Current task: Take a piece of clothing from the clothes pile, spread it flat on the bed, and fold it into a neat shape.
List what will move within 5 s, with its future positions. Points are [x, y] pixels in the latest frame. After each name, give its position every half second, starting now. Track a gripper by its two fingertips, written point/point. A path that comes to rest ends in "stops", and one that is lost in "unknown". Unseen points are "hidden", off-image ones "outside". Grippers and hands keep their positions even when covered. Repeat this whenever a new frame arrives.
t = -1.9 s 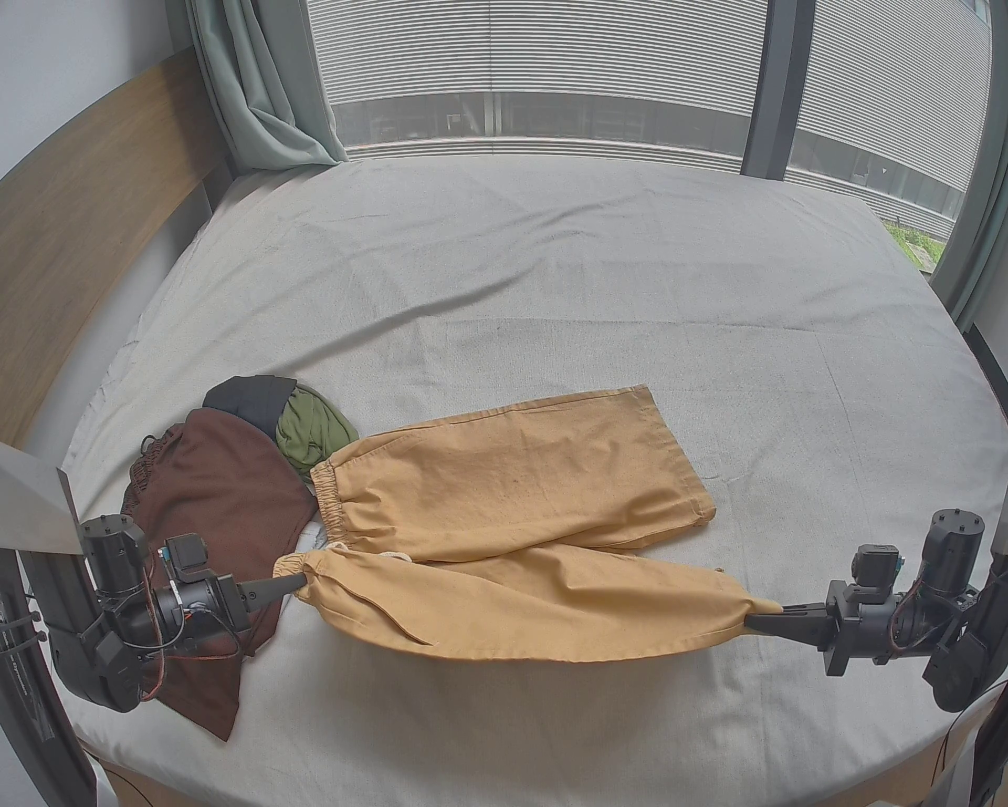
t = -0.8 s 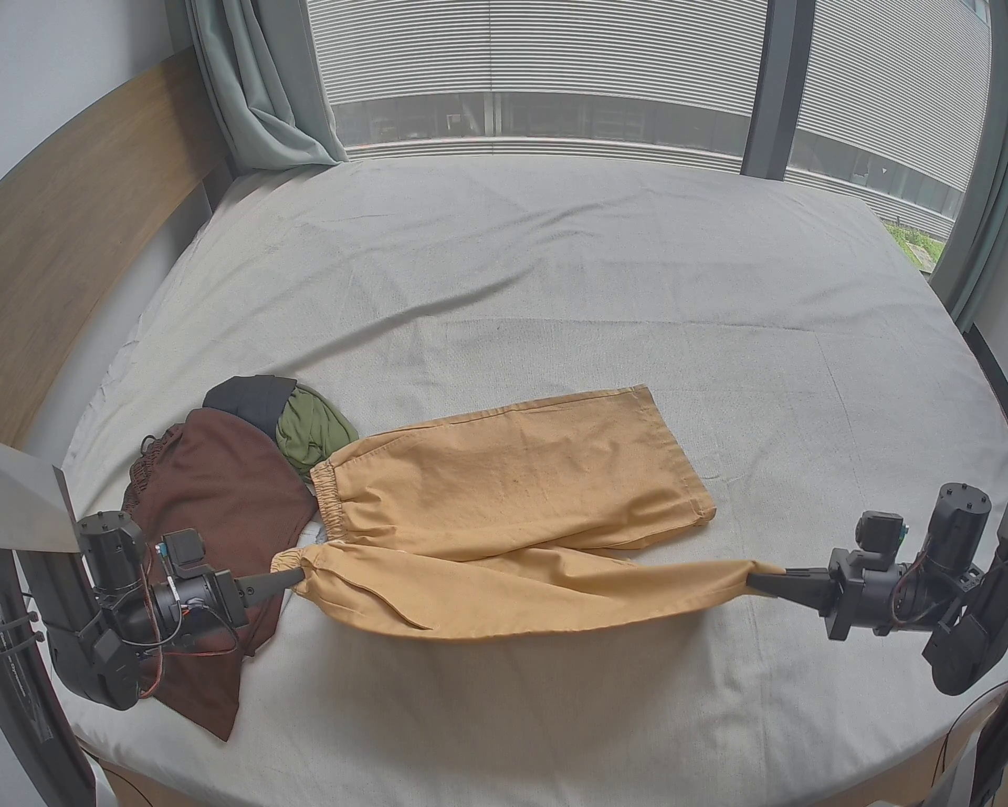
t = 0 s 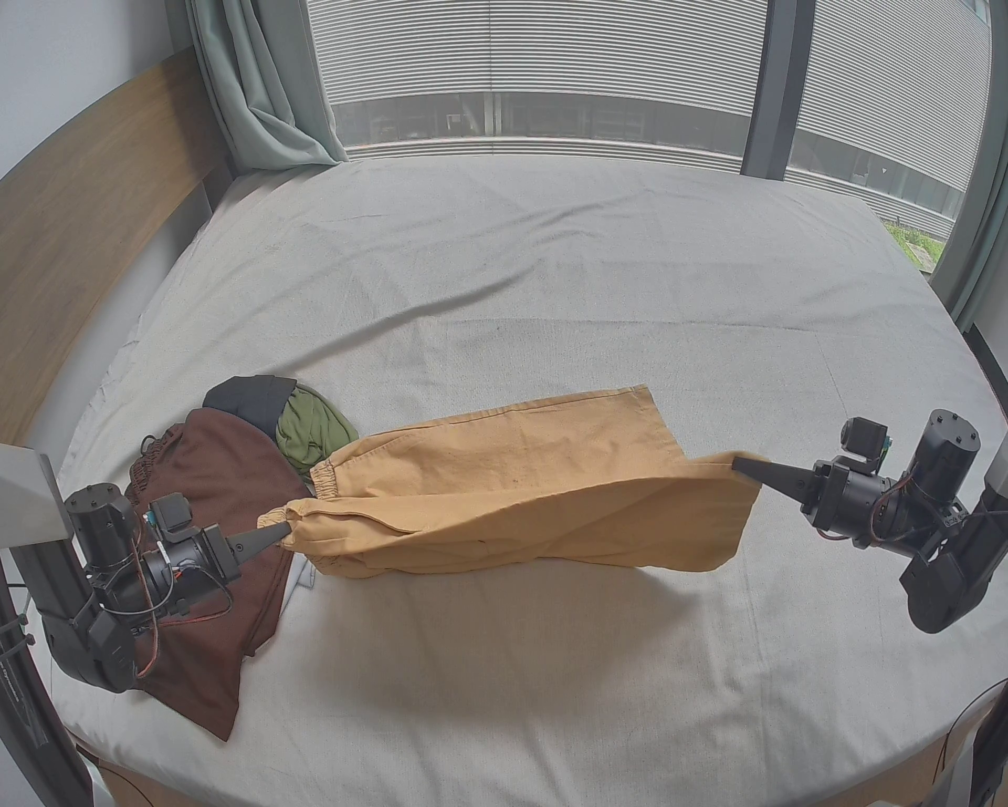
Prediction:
tan shorts: [521, 495] [523, 489] [522, 485] [521, 482] [517, 480] [514, 477] [511, 476] stops
robot's left gripper: [285, 531]/[287, 529] [285, 512]/[287, 511] [293, 511]/[295, 510] [302, 500]/[305, 498] [301, 479]/[303, 476] [304, 469]/[306, 467] [305, 460]/[307, 458] [301, 462]/[309, 451] [285, 465]/[308, 429] [282, 454]/[311, 425] [300, 468]/[344, 461]
robot's right gripper: [736, 460]/[737, 460] [722, 425]/[722, 425] [721, 391]/[721, 391] [717, 394]/[718, 394] [702, 384]/[702, 384] [689, 388]/[689, 388] [678, 387]/[679, 388] [671, 386]/[673, 387] [666, 392]/[677, 400] [650, 402]/[670, 407] [634, 438]/[669, 442]

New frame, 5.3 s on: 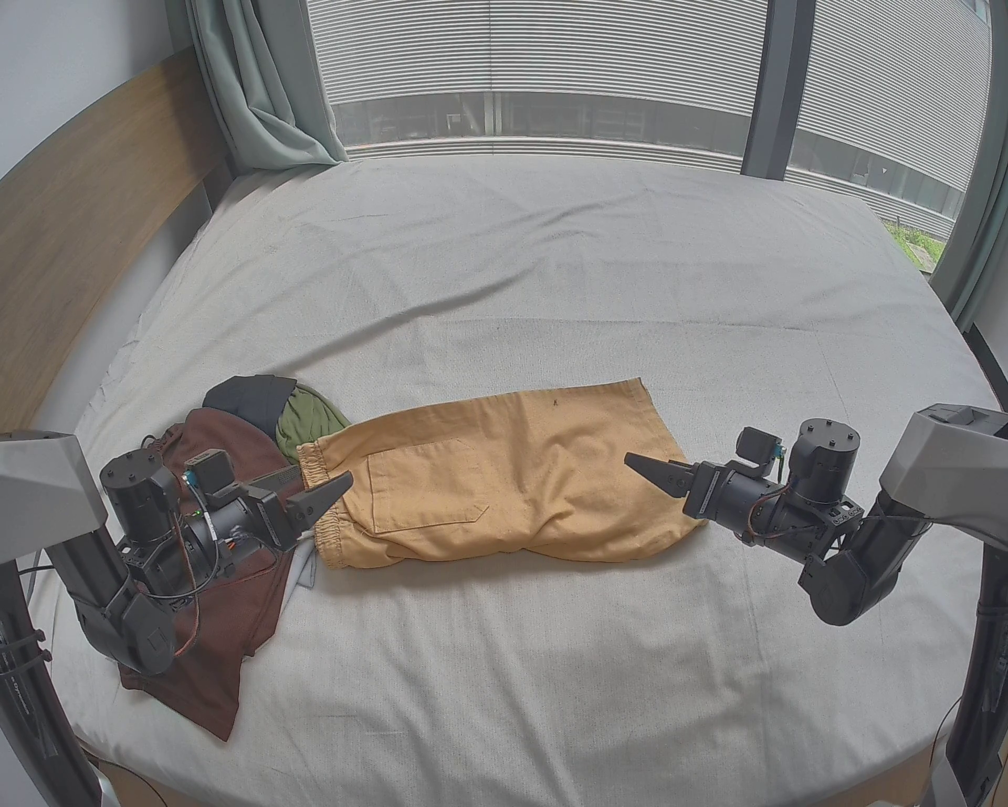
tan shorts: [506, 478] [506, 478] [506, 478] [506, 478] [506, 478] [506, 478] [508, 480] [517, 493] [532, 512] [545, 529] [547, 531]
robot's left gripper: [299, 472]/[349, 480] [294, 474]/[351, 494] [295, 482]/[352, 503] [294, 483]/[351, 502] [294, 482]/[350, 501] [295, 485]/[351, 504] [295, 487]/[351, 506] [295, 490]/[351, 508] [294, 491]/[350, 509] [298, 496]/[353, 513] [305, 492]/[358, 504]
robot's right gripper: [629, 455]/[670, 461] [624, 496]/[666, 503] [618, 525]/[659, 536] [609, 549]/[651, 559] [586, 538]/[624, 553] [579, 523]/[615, 540] [602, 539]/[604, 540] [622, 551]/[625, 552] [646, 578]/[649, 578] [659, 599]/[662, 599] [636, 617]/[683, 622]

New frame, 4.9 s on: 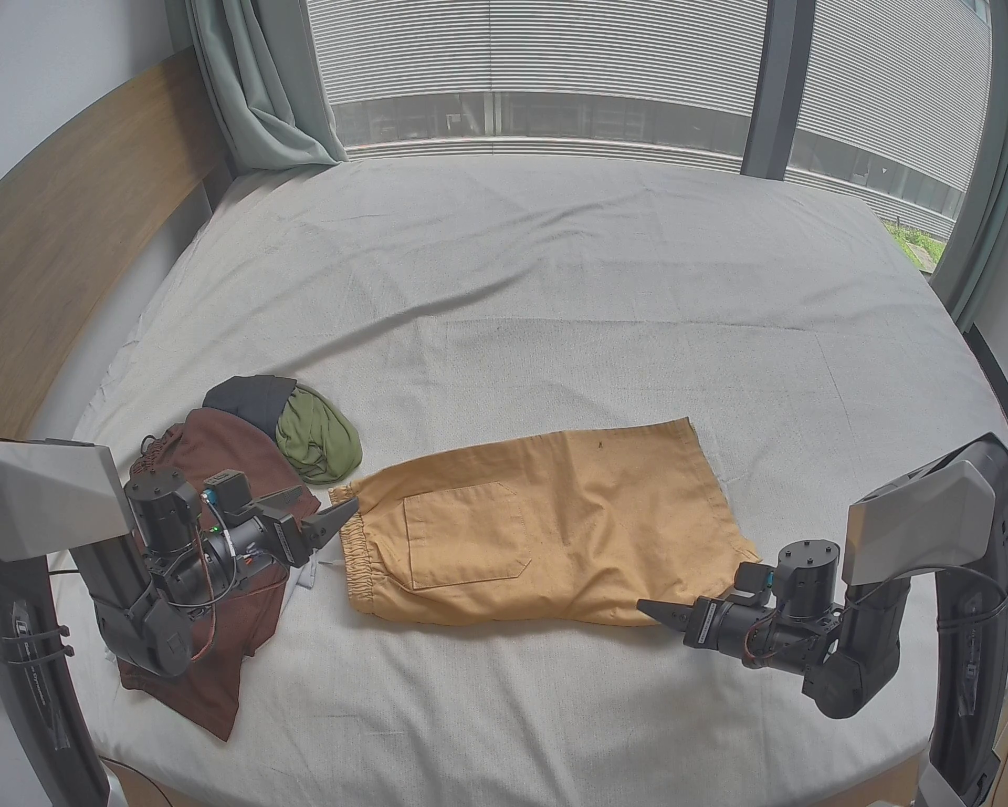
robot's left gripper: [303, 491]/[356, 503] [306, 487]/[360, 498] [307, 491]/[360, 502] [307, 494]/[360, 504] [306, 494]/[359, 504] [309, 503]/[360, 511] [314, 526]/[357, 512] [334, 566]/[377, 553] [346, 582]/[390, 569] [370, 598]/[412, 580] [378, 570]/[414, 540]
robot's right gripper: [641, 601]/[679, 607] [627, 656]/[674, 650] [621, 584]/[664, 581] [641, 572]/[682, 576] [648, 531]/[686, 538] [680, 469]/[713, 479] [686, 459]/[718, 468] [689, 455]/[721, 465] [688, 459]/[720, 468] stops

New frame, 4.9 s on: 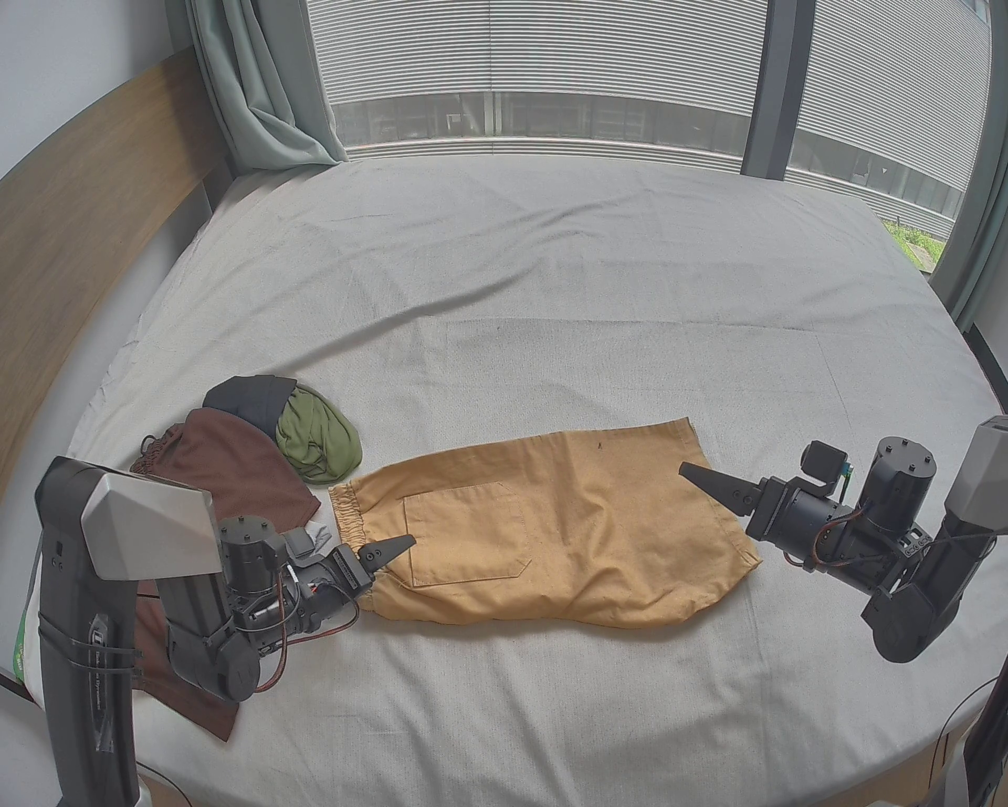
tan shorts: [547, 531] [547, 531] [545, 530] [542, 527] [539, 526] [535, 527] [526, 530] [511, 532] [489, 535] [463, 537] [459, 536]
robot's left gripper: [377, 572]/[414, 542] [382, 567]/[408, 546] [390, 558]/[395, 554] [384, 549]/[390, 545] [375, 545]/[380, 541] [374, 547]/[379, 544] [362, 546]/[367, 543] [347, 538]/[352, 536] [325, 535]/[331, 533] [281, 522]/[286, 520] [279, 514]/[283, 512]
robot's right gripper: [684, 465]/[717, 475] [682, 469]/[715, 478] [676, 484]/[711, 492] [680, 525]/[716, 535] [694, 561]/[733, 565] [686, 562]/[724, 565] [676, 556]/[714, 555] [674, 553]/[713, 552] [669, 551]/[707, 548] [661, 551]/[700, 546] [657, 553]/[696, 547]

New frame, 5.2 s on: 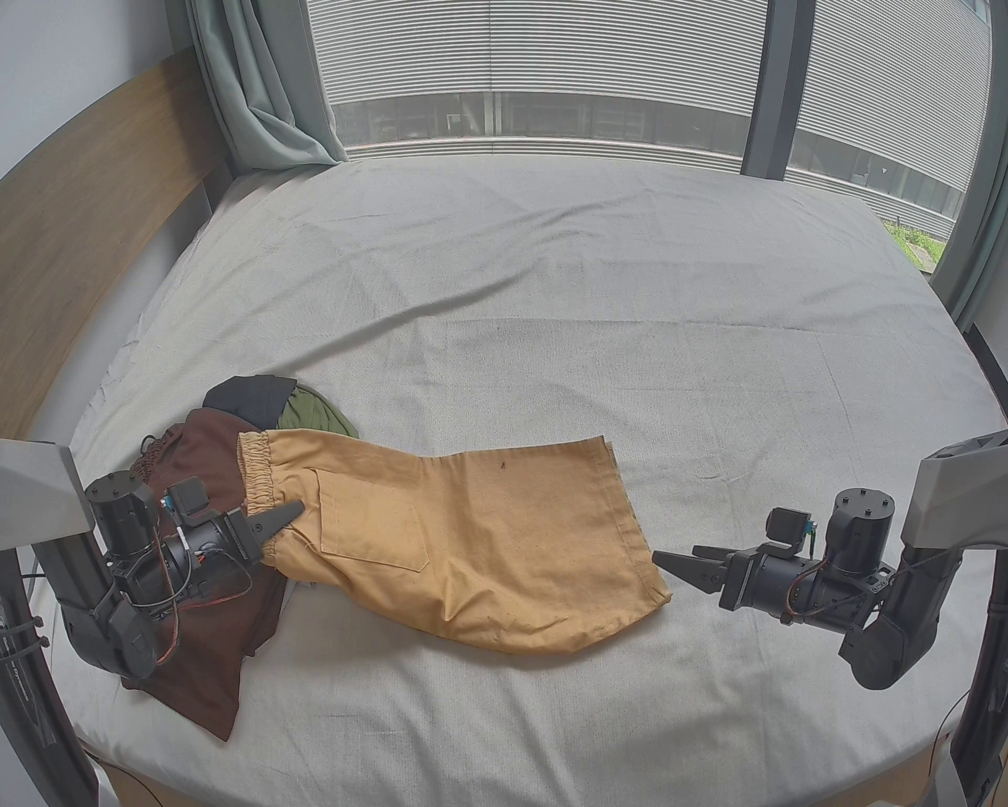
tan shorts: [457, 536] [474, 535] [491, 533] [513, 537] [529, 543] [534, 546] [539, 547] stops
robot's left gripper: [298, 509]/[303, 507] [342, 499]/[347, 498] [400, 499]/[406, 497] [456, 513]/[462, 512] [494, 520]/[500, 519] [517, 541]/[524, 540] [520, 540]/[535, 538] [505, 533]/[558, 531] [464, 520]/[520, 523] [382, 492]/[432, 495] [314, 484]/[352, 489]

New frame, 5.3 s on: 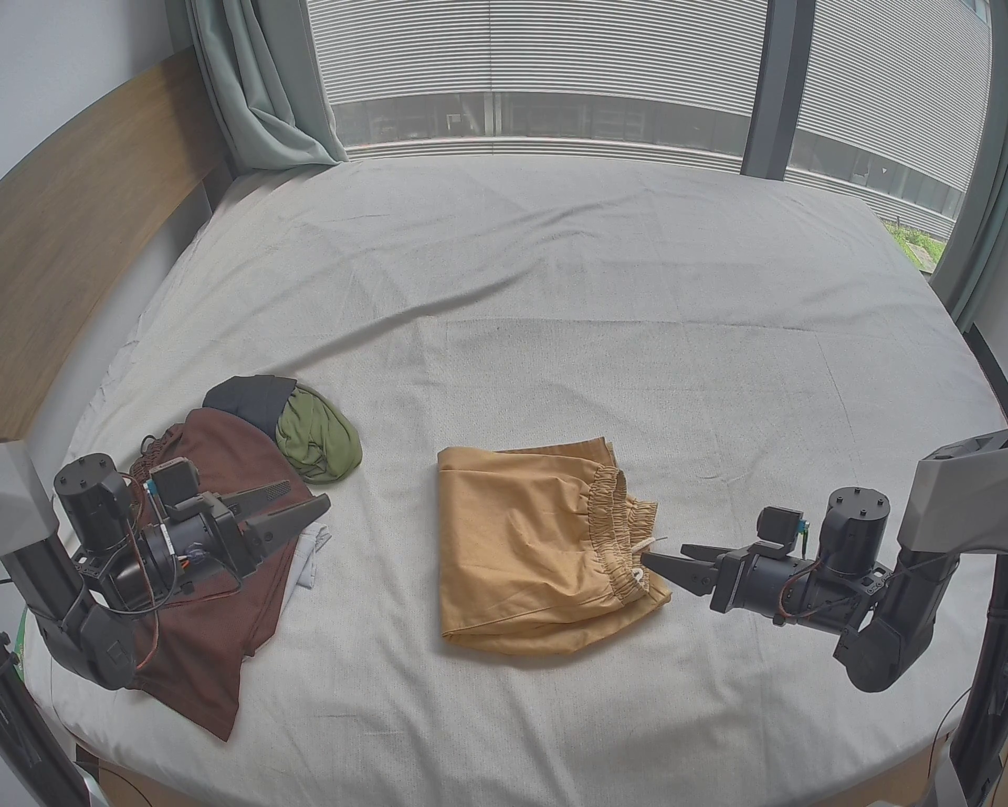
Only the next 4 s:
robot's left gripper: [288, 487]/[325, 503] [273, 490]/[317, 534] [272, 507]/[313, 577] [278, 526]/[318, 594] [279, 529]/[319, 597] [281, 534]/[320, 601] [281, 535]/[321, 603] [284, 540]/[323, 608] [285, 544]/[324, 611]
robot's right gripper: [644, 554]/[684, 545] [646, 552]/[686, 544] [644, 559]/[684, 552] [636, 578]/[676, 573] [633, 567]/[673, 562] [613, 562]/[654, 553] [589, 589]/[631, 577] [618, 599]/[620, 599] [645, 589]/[647, 589]

